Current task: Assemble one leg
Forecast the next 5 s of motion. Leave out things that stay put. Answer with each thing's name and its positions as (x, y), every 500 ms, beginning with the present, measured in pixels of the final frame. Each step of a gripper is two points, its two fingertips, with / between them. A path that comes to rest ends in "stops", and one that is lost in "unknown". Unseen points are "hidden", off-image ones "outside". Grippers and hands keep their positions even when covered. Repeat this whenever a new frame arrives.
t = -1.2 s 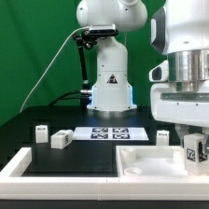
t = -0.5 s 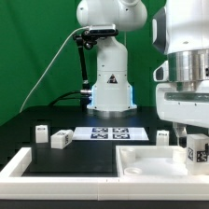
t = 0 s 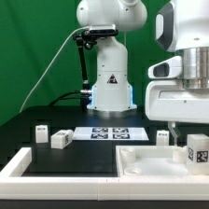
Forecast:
gripper: (184, 146)/outside (181, 149)/outside (187, 149)/(207, 149) (190, 149)/(207, 150) (191, 148)/(205, 151) (193, 148)/(202, 151) (187, 146)/outside (183, 147)/outside (181, 149)/outside (185, 150)/(206, 150) (187, 150)/(204, 150)

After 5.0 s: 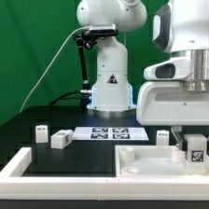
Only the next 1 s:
white table leg with tags: (196, 155) (185, 155) (172, 154)
white square tabletop: (162, 164) (153, 162) (146, 160)
gripper: (187, 150)/(204, 150) (180, 150)/(196, 152) (165, 148)/(180, 151)

